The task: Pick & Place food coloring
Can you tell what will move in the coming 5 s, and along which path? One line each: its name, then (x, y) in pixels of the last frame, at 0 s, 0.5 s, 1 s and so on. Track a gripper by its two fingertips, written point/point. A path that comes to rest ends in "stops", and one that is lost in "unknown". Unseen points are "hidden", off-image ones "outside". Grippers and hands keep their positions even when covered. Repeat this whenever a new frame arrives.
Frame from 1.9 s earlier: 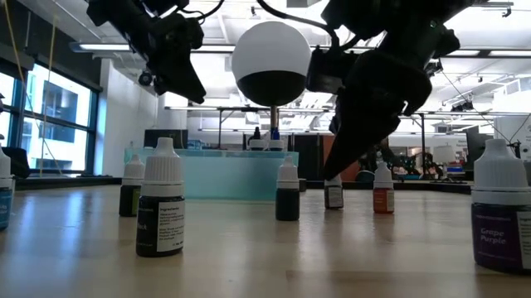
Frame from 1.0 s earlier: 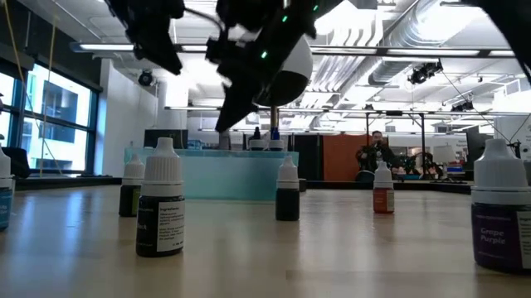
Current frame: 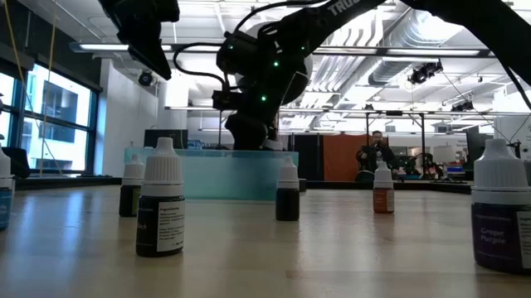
teal plastic bin: (212, 175) (212, 175) (212, 175) (223, 174) (233, 173) (242, 173) stops
large blue-tipped bottle: (276, 166) hidden hidden hidden hidden hidden hidden hidden (276, 135) stops
large black-tipped bottle: hidden (254, 162) (254, 162) (257, 162) hidden hidden hidden hidden (273, 162) stops
robot's right gripper: (232, 168)/(235, 165) (260, 134)/(256, 133) (275, 159)/(258, 155) (293, 158)/(269, 155) (290, 160)/(267, 157) (297, 182)/(273, 179) (310, 206)/(292, 204) (289, 169)/(272, 168) (266, 119)/(255, 125) (259, 107)/(248, 115) (267, 104)/(259, 111)

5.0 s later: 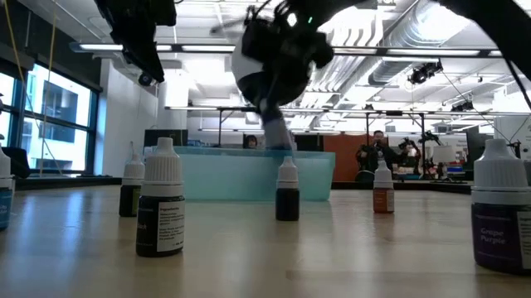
large blue-tipped bottle: (277, 135) (283, 144) (290, 154) (296, 163) stops
green food coloring bottle: (133, 186) (133, 186) (133, 186) (133, 186) (133, 186) (133, 186) (133, 186) (133, 186) (137, 147) (228, 107) hidden
robot's left gripper: (161, 80)/(161, 76) (161, 80)/(161, 76) (164, 79)/(164, 75) (167, 77)/(168, 73) (167, 77)/(168, 72) (141, 78)/(126, 64) (151, 125)/(130, 114) (151, 171)/(129, 164) (159, 175)/(151, 173) (233, 105)/(233, 104) (234, 158)/(235, 158)
robot's right gripper: (267, 104)/(259, 111) (301, 103)/(296, 108) (295, 121)/(295, 122) (289, 143)/(290, 143) (279, 120)/(279, 120) (283, 48)/(275, 56) (324, 44)/(310, 57) (337, 93)/(322, 102) (334, 108)/(322, 114) (330, 106)/(319, 113) (329, 105)/(318, 111)

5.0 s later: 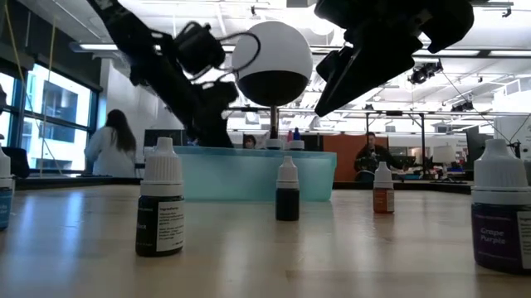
dark teal food coloring bottle: (287, 190) (287, 190) (287, 190) (287, 190) (274, 171) (243, 125) (211, 79) (230, 155) hidden hidden hidden
robot's left gripper: (234, 158)/(235, 158) (238, 176)/(240, 176) (237, 176)/(240, 177) (242, 161)/(248, 163) (238, 136)/(242, 136) (193, 80)/(195, 75) (146, 68)/(147, 60) (146, 74)/(147, 67) (147, 76)/(148, 70) (147, 76)/(148, 70) (128, 64)/(115, 46)
robot's right gripper: (329, 105)/(318, 111) (328, 104)/(317, 110) (298, 66)/(289, 77) (296, 137)/(284, 145) (289, 186)/(279, 189) (259, 162)/(258, 164) (206, 77)/(209, 78) (226, 146)/(230, 146) (229, 160)/(234, 159) (217, 150)/(223, 150) (201, 84)/(203, 87)

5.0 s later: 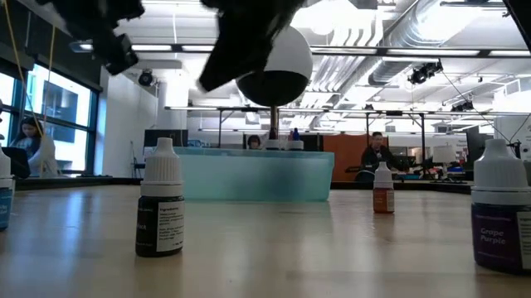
white-capped food coloring bottle: hidden hidden hidden hidden (25, 144) (84, 144) (183, 143) hidden hidden hidden hidden
robot's left gripper: (128, 64)/(115, 46) (42, 60)/(10, 36) (26, 126)/outside (14, 184)/outside outside (142, 65)/(129, 63) (223, 116)/(220, 115) (224, 160)/(223, 161) (223, 175)/(222, 176) (221, 174)/(220, 177) (222, 129)/(220, 125)
robot's right gripper: (201, 84)/(203, 87) (273, 110)/(273, 110) (259, 111)/(259, 111) (260, 94)/(260, 94) (266, 95)/(266, 95) (314, 60)/(314, 60) (334, 91)/(334, 91) (329, 92)/(329, 92) (327, 89)/(327, 89) stops

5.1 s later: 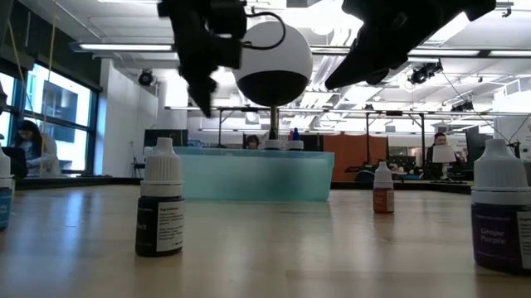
sky blue food coloring bottle: (2, 189) (2, 189) (2, 189) (2, 189) (2, 189) (75, 151) (199, 113) (223, 139) hidden hidden hidden
grape purple food coloring bottle: (503, 208) (503, 208) (503, 208) (500, 208) (495, 208) stops
robot's left gripper: (209, 118)/(208, 111) (136, 73)/(127, 61) (39, 76)/outside (26, 157)/outside (32, 200)/outside (76, 166)/(59, 165) (234, 106)/(232, 106) (226, 153)/(227, 154) (223, 173)/(225, 174) stops
robot's right gripper: (325, 85)/(325, 85) (319, 77)/(319, 77) (314, 69)/(314, 69) stops

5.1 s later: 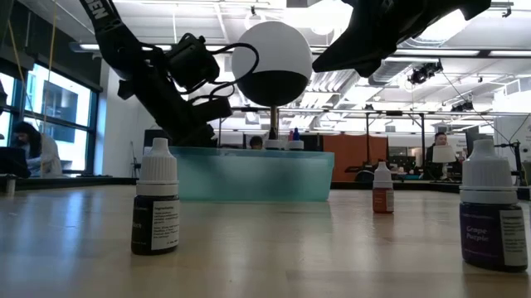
black food coloring bottle: (157, 198) (157, 198) (157, 198) (157, 198) (157, 198) (157, 198) (159, 198) (203, 123) (222, 47) hidden hidden
robot's left gripper: (225, 176)/(226, 177) (225, 176)/(226, 178) (232, 145)/(233, 147) (190, 69)/(176, 52) (184, 94)/(157, 74) (183, 116)/(130, 90) (206, 180)/(151, 168) (209, 135)/(196, 130) (233, 21)/(230, 18) (203, 118)/(203, 117) (200, 147)/(201, 147)
robot's right gripper: (313, 67)/(313, 67) (313, 65)/(313, 66) (313, 66)/(313, 66) (298, 100)/(298, 102) (301, 107)/(297, 114) (304, 107)/(300, 114) (306, 109)/(302, 117) stops

